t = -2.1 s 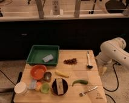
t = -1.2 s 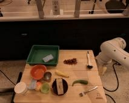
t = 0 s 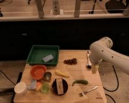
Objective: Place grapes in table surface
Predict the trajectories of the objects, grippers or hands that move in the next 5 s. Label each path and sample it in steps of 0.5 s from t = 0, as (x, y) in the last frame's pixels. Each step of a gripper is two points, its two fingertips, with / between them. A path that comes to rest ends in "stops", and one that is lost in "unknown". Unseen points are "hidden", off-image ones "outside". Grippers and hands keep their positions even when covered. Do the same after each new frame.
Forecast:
robot's right gripper: (94, 73)/(89, 59) (89, 71)/(84, 58) (87, 70)/(81, 57) (86, 69)/(79, 57) (84, 68)/(77, 57) (82, 67)/(74, 57) (80, 67)/(72, 57) (78, 67)/(70, 57) (76, 66)/(68, 57) (76, 66)/(67, 57) (75, 65)/(67, 56)

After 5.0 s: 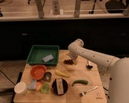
bunch of red grapes: (71, 62) (71, 62) (71, 62) (71, 62) (71, 61) (70, 61) (73, 61) (75, 60) (76, 59) (77, 59) (77, 62)
robot's right gripper: (75, 65)/(67, 56) (75, 65)/(67, 56) (76, 65)/(68, 56) (76, 65)/(69, 56) (75, 64)/(70, 58) (74, 62)/(73, 60) (75, 59)/(74, 58) (77, 58)/(75, 56) (79, 59)/(75, 55) (78, 59)/(77, 58) (78, 60)/(78, 60)

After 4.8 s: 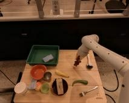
bunch of red grapes: (78, 61) (77, 63) (76, 65) (76, 66) (76, 67) (76, 67) (76, 68) (76, 68) stops
robot's right gripper: (78, 60)/(78, 59) (77, 61)/(77, 61) (76, 63)/(76, 62) (76, 64)/(76, 63) (76, 65)/(76, 64) (76, 65)/(75, 65) (76, 66)/(76, 66) (76, 67)/(76, 66) (76, 67)/(75, 66) (77, 68)/(75, 67) (77, 68)/(75, 67)

